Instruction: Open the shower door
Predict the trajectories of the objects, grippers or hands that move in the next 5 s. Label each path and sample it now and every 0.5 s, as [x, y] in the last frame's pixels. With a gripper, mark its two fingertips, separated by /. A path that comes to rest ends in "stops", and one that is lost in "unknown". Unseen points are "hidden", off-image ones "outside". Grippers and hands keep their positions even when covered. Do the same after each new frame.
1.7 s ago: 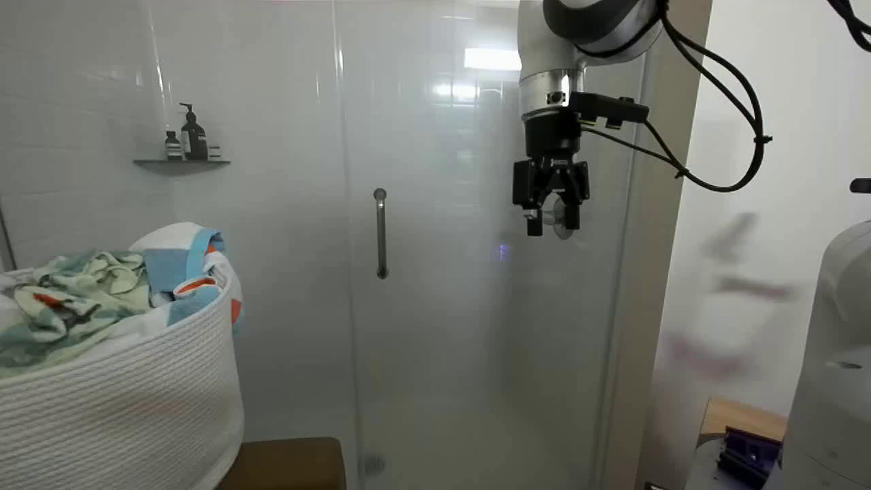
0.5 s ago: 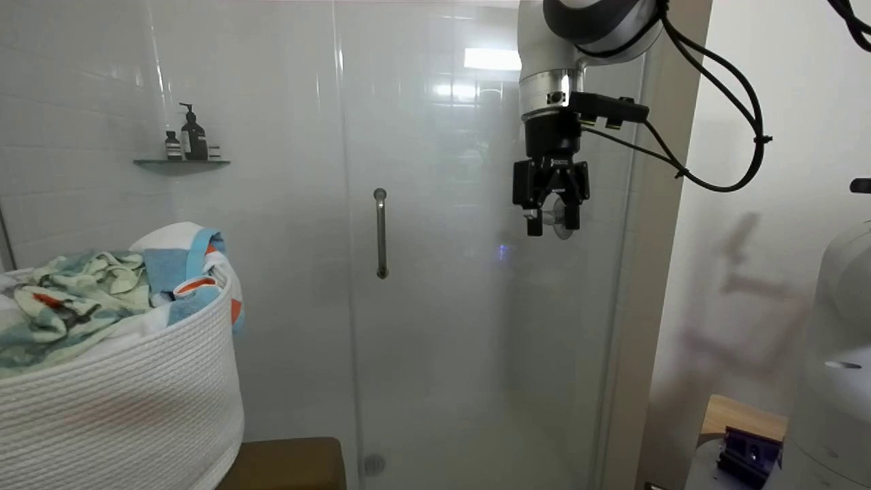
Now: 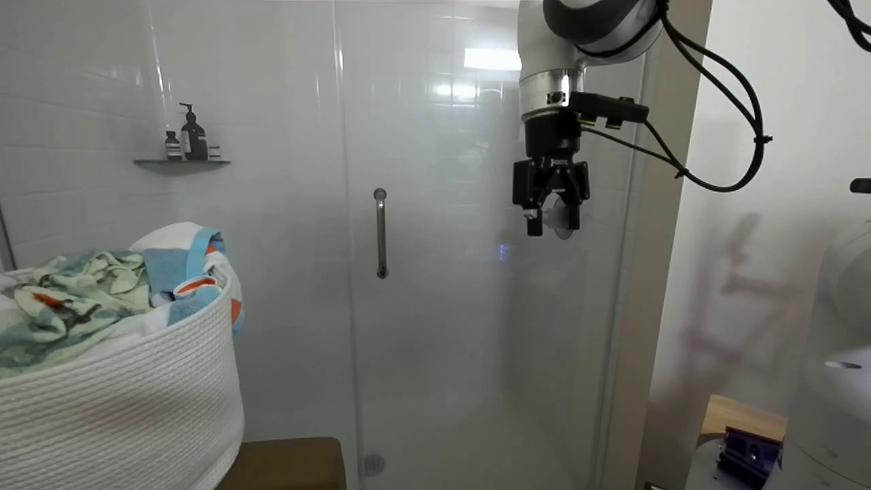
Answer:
gripper: [572, 230]/[537, 236] [518, 220]/[483, 225] [489, 217]/[454, 224] [490, 217]/[454, 224] [467, 223]/[432, 227] [456, 241]/[428, 242] [456, 240]/[429, 241] [458, 226]/[436, 231] [437, 222]/[419, 225] [435, 223]/[417, 226] [418, 226]/[400, 230]

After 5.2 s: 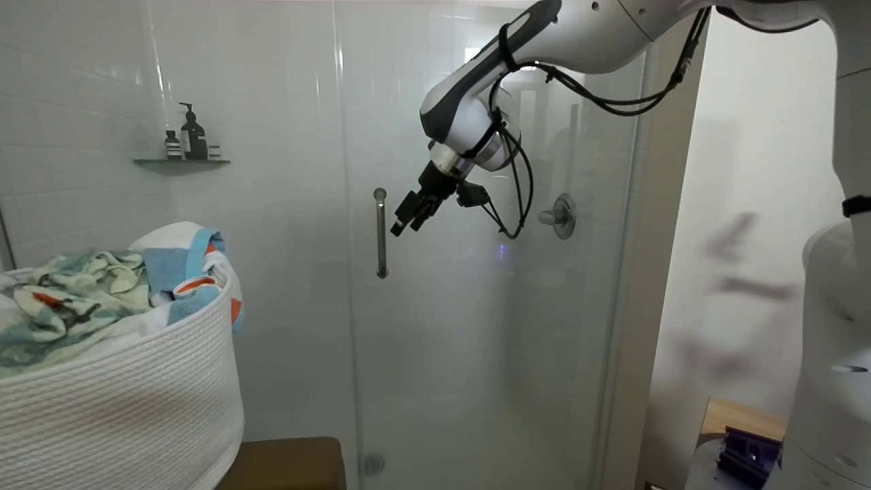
gripper: [413, 230]/[395, 234] [402, 233]/[384, 238] [390, 228]/[370, 232] [382, 231]/[363, 235] [378, 235]/[359, 238] [376, 236]/[360, 239] [375, 237]/[362, 239] [375, 237]/[362, 240] [375, 238]/[364, 242] stops

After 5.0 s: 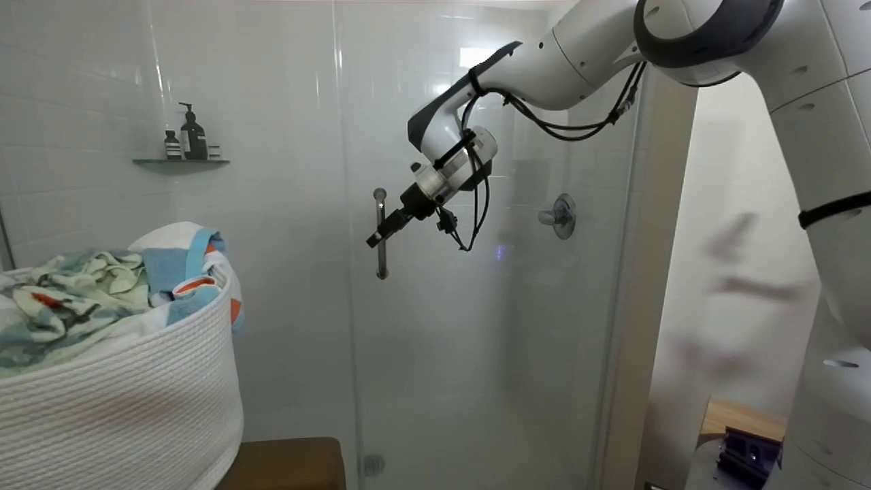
gripper: [380, 241]/[370, 245] [383, 239]/[371, 244] [383, 239]/[369, 246] [384, 241]/[371, 245] [389, 247]/[380, 251] [396, 252]/[390, 257] [403, 257]/[402, 261] [409, 260]/[411, 264] [410, 267]/[415, 270] [414, 271]/[419, 273] [426, 267]/[424, 275]

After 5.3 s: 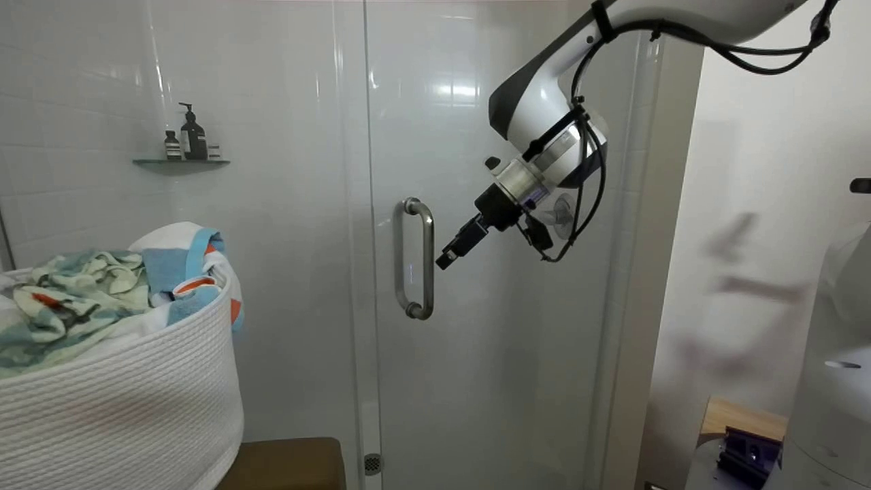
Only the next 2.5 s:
gripper: [445, 256]/[439, 266] [481, 255]/[474, 267] [509, 219]/[501, 233] [538, 197]/[525, 211] [559, 135]/[535, 146] [582, 94]/[550, 101]

